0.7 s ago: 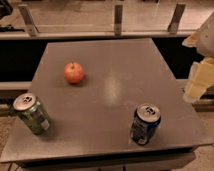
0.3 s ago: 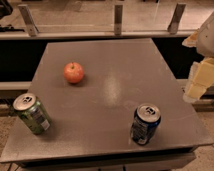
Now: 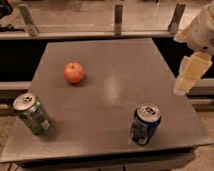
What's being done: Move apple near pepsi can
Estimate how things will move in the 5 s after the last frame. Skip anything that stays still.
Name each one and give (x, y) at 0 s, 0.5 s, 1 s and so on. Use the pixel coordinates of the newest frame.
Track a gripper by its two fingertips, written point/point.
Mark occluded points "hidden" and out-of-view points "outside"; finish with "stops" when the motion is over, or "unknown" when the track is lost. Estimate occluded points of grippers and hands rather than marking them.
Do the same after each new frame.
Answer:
red apple: (74, 73) (74, 73) (74, 73) (74, 73) (74, 73) (74, 73) (74, 73) (74, 73) (74, 73) (75, 74) (85, 73)
robot gripper: (178, 93)/(175, 39) (154, 81)/(154, 34) (136, 74)/(138, 32) (116, 75)/(119, 36) (99, 77)/(103, 41) (86, 80)/(89, 45) (80, 84)/(81, 50) (76, 84)/(76, 57) (72, 84)/(71, 63) (73, 82)/(72, 65) (84, 83)/(82, 65)

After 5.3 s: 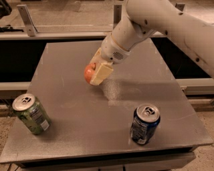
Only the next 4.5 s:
red apple: (95, 73) (111, 76) (124, 79) (135, 85) (139, 90) (141, 93) (140, 97) (139, 97) (138, 97) (136, 95)
robot gripper: (94, 84)/(90, 65) (110, 87)/(105, 67) (126, 90)/(117, 69) (138, 96)/(126, 75) (145, 101)/(130, 80) (149, 104)/(130, 84) (151, 107)/(129, 88) (151, 106)/(127, 89) (150, 106)/(126, 89) (157, 107)/(116, 71)

